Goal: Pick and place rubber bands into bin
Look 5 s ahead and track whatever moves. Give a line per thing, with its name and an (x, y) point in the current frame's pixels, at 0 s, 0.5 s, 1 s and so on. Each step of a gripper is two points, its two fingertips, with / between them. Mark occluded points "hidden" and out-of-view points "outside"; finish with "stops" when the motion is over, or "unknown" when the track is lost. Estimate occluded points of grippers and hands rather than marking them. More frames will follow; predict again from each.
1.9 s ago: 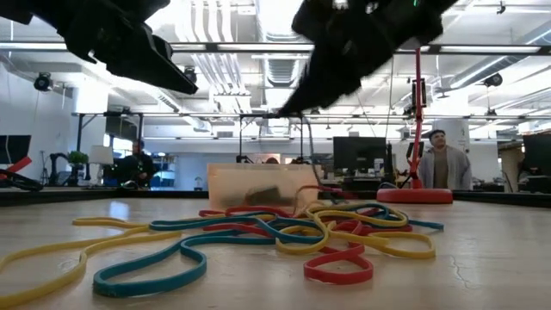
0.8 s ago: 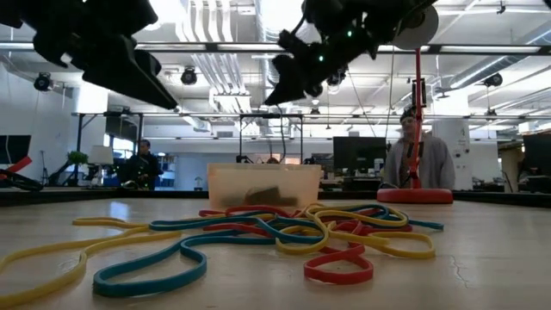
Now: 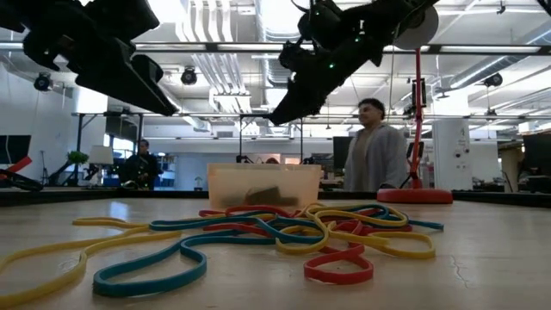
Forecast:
robot's left gripper: (174, 114)/(164, 110) (166, 126)/(155, 124) stops
robot's right gripper: (269, 122)/(271, 125) (337, 167)/(329, 170) (341, 164)/(333, 168) (341, 172)/(336, 174) (340, 201)/(335, 201) (347, 209)/(341, 208) (347, 209)/(342, 208) (347, 225)/(342, 225) (346, 223)/(344, 222) (335, 185)/(335, 185) (345, 200)/(342, 201)

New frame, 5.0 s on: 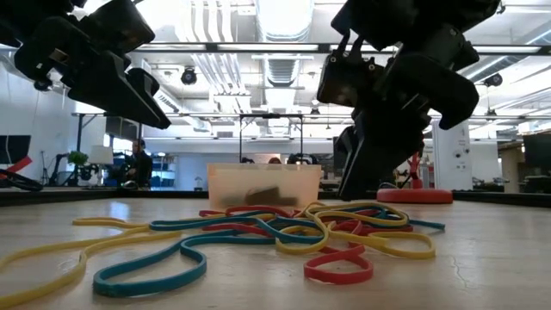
teal rubber band: (356, 211) (356, 211) (356, 211) (343, 194) (323, 165) (291, 116) (273, 103) (274, 145) hidden hidden hidden
yellow rubber band: (356, 214) (356, 214) (356, 214) (349, 211) (337, 209) (318, 209) (307, 209) stops
robot's right gripper: (345, 200)/(342, 201) (341, 203)/(337, 204) (340, 224)/(338, 224) (335, 217)/(335, 217) (309, 126)/(309, 126) (282, 40)/(282, 40) (275, 79)/(275, 79) (263, 124)/(264, 124) (297, 135)/(296, 138) (336, 157)/(331, 160) (345, 187)/(339, 189)

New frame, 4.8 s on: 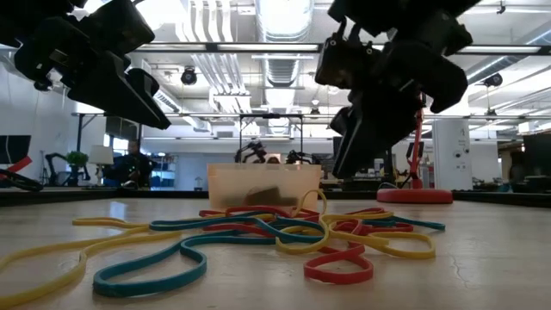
red rubber band: (332, 213) (332, 213) (332, 213) (332, 213) (332, 213) (326, 203) (311, 172) (297, 142) (285, 131) (277, 149) hidden
yellow rubber band: (307, 209) (307, 209) (307, 209) (307, 209) (307, 209) (301, 209) (294, 212) (298, 216) stops
robot's right gripper: (340, 177)/(334, 179) (337, 189)/(332, 191) (341, 196)/(336, 198) (340, 223)/(336, 223) (350, 246)/(349, 245) (338, 201)/(338, 201) (314, 135)/(314, 135) (284, 57)/(284, 57) (278, 85)/(278, 85) (274, 125)/(274, 125) (272, 146)/(272, 145)

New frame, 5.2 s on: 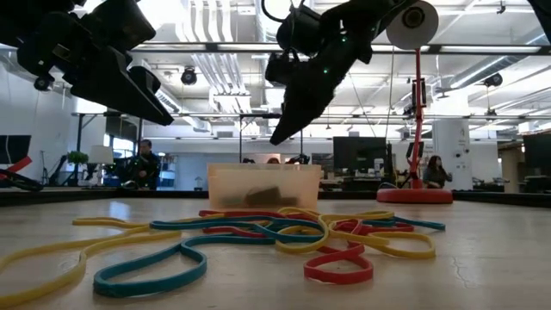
yellow rubber band: (326, 230) (326, 230) (326, 230) (326, 230) (326, 229) (323, 225) (311, 209) (292, 153) (278, 124) (272, 139) hidden
robot's left gripper: (171, 123)/(161, 119) (171, 123)/(161, 119) (171, 123)/(161, 119) (172, 123)/(162, 119) (172, 123)/(163, 120) (172, 123)/(163, 120) (172, 123)/(163, 120) (181, 117)/(178, 115) (183, 113)/(182, 110) (178, 124)/(175, 122) (168, 131)/(158, 128)
robot's right gripper: (271, 143)/(271, 145) (321, 154)/(313, 160) (350, 193)/(342, 194) (351, 221)/(344, 220) (349, 228)/(348, 228) (325, 208)/(325, 208) (308, 170)/(308, 170) (288, 114)/(288, 114) (275, 95)/(275, 95) (275, 109)/(275, 109) (276, 123)/(276, 123)

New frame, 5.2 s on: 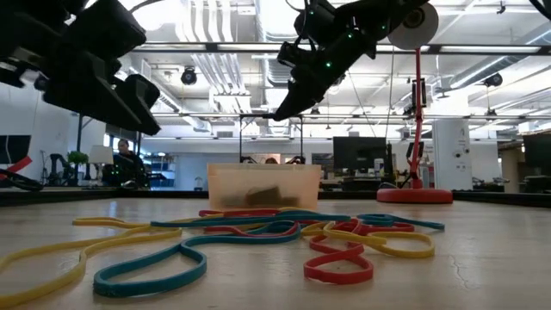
yellow rubber band: (142, 223) (142, 223) (142, 223) (142, 219) (143, 206) (139, 220) (135, 216) (129, 218) (128, 218) (141, 201) (161, 163)
teal rubber band: (250, 220) (250, 220) (250, 220) (251, 218) (247, 212) (238, 220) (230, 220) (227, 221) (228, 221) (234, 221) (234, 221)
robot's left gripper: (157, 132)/(140, 127) (145, 206)/(118, 209) (161, 252)/(131, 260) (144, 280)/(144, 280) (167, 190)/(167, 190) (147, 216)/(142, 216) (144, 231)/(122, 236) (120, 244)/(95, 249) (112, 245)/(112, 245) (151, 182)/(151, 182) (180, 116)/(180, 116)
robot's right gripper: (273, 121)/(274, 122) (275, 112)/(269, 117) (310, 123)/(299, 130) (361, 148)/(352, 150) (382, 93)/(376, 95) (384, 101)/(379, 102) (377, 98)/(373, 99) (378, 98)/(373, 100) (381, 112)/(376, 113) stops

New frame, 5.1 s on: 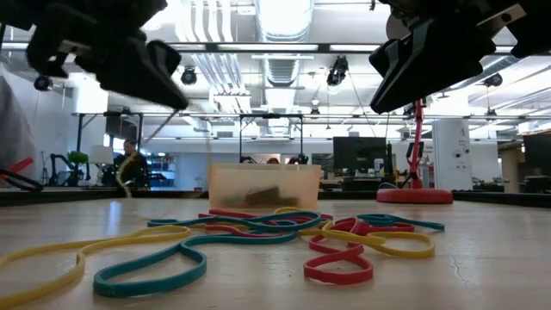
yellow rubber band: (165, 155) (215, 108) (224, 122) (232, 135) hidden hidden hidden hidden hidden hidden hidden
robot's left gripper: (187, 107)/(187, 107) (225, 68)/(225, 68) (242, 74)/(242, 74) (240, 92)/(240, 92) (251, 119)/(253, 122) (222, 119)/(216, 119) (212, 129)/(198, 130) (219, 182)/(202, 186) (219, 202)/(202, 209) (224, 200)/(209, 206) (231, 209)/(216, 216)
robot's right gripper: (378, 112)/(373, 113) (373, 105)/(369, 106) (368, 102)/(364, 104) (367, 105)/(363, 106) (367, 109)/(363, 110) (375, 123)/(370, 123) (367, 121)/(364, 121) (370, 125)/(366, 126) stops

